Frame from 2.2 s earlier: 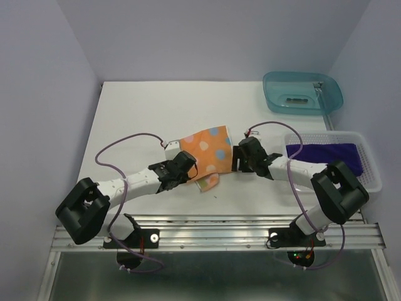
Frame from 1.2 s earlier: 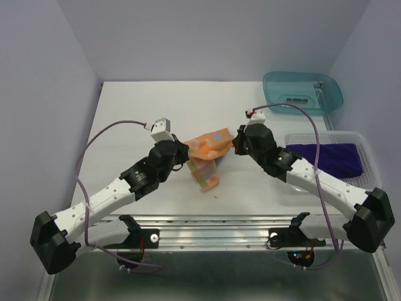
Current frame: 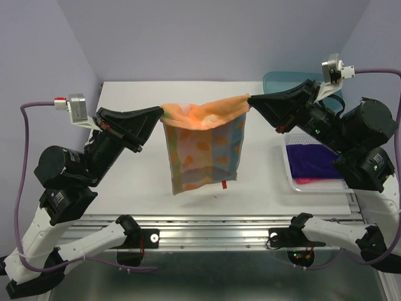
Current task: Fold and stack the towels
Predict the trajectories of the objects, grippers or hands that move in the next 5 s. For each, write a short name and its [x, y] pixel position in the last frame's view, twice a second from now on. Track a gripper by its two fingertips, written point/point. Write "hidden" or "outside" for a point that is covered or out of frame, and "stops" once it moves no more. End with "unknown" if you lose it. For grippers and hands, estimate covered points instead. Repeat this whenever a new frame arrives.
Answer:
orange polka-dot towel: [204, 144] [200, 149] [196, 136] [199, 134] [198, 143] [197, 149] [198, 151] stops
robot's left gripper: [164, 106]/[164, 106] [168, 104]/[168, 104] [166, 91]/[166, 91] [173, 89]/[173, 89] [172, 107]/[172, 107] [169, 132]/[169, 132] [170, 150]/[170, 150] [168, 156]/[168, 156] [165, 164]/[170, 161] [160, 147]/[178, 141] [170, 126]/[184, 124]
robot's right gripper: [249, 96]/[249, 96] [237, 96]/[237, 96] [234, 85]/[234, 85] [231, 85]/[231, 85] [229, 107]/[229, 107] [220, 138]/[220, 138] [220, 160]/[220, 160] [221, 164]/[221, 164] [218, 173]/[227, 173] [218, 157]/[237, 158] [226, 134]/[245, 135]

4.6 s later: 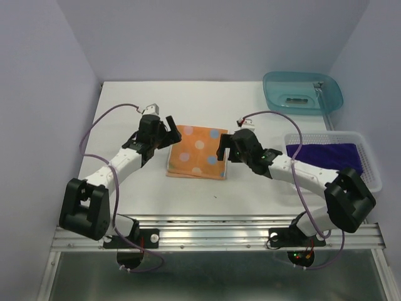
orange polka-dot towel: [198, 152] [198, 152] [198, 152] [198, 152] [198, 152] [198, 153] [198, 155] [197, 161] [197, 166] stops
robot's left gripper: [162, 140]/[180, 135] [171, 127]/[183, 125] [171, 130]/[180, 129] [173, 128]/[181, 126] [178, 127]/[180, 127] [179, 126]/[179, 126] [176, 127]/[176, 127] [172, 143]/[172, 143] [169, 155]/[169, 155] [168, 159]/[168, 159] [161, 171]/[175, 165]
robot's right gripper: [218, 152]/[237, 152] [226, 133]/[245, 134] [224, 132]/[242, 132] [223, 133]/[239, 132] [225, 132]/[231, 131] [225, 131]/[225, 131] [224, 134]/[224, 134] [222, 147]/[222, 147] [220, 162]/[220, 162] [221, 168]/[221, 168] [218, 179]/[224, 176]

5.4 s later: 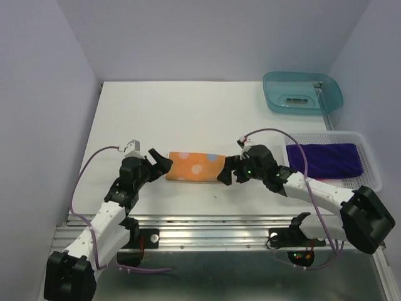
orange polka-dot towel: [197, 167] [197, 167] [201, 168] [224, 164] [265, 153] [282, 150] [296, 148] [307, 150] [317, 156] stops
robot's left gripper: [156, 168]/[171, 161] [155, 168]/[170, 160] [153, 165]/[169, 157] [153, 165]/[169, 157] [155, 164]/[171, 157] [156, 165]/[172, 159] [156, 165]/[172, 159] [156, 164]/[172, 159] [157, 163]/[173, 158] [156, 163]/[173, 158] [152, 160]/[168, 153]
robot's right gripper: [216, 179]/[231, 174] [214, 165]/[231, 166] [220, 171]/[222, 171] [249, 162]/[249, 162] [287, 141]/[287, 141] [304, 138]/[304, 138] [332, 137]/[332, 137] [339, 145]/[339, 145] [346, 150]/[346, 150] [336, 148]/[362, 147] [325, 120]/[348, 131]

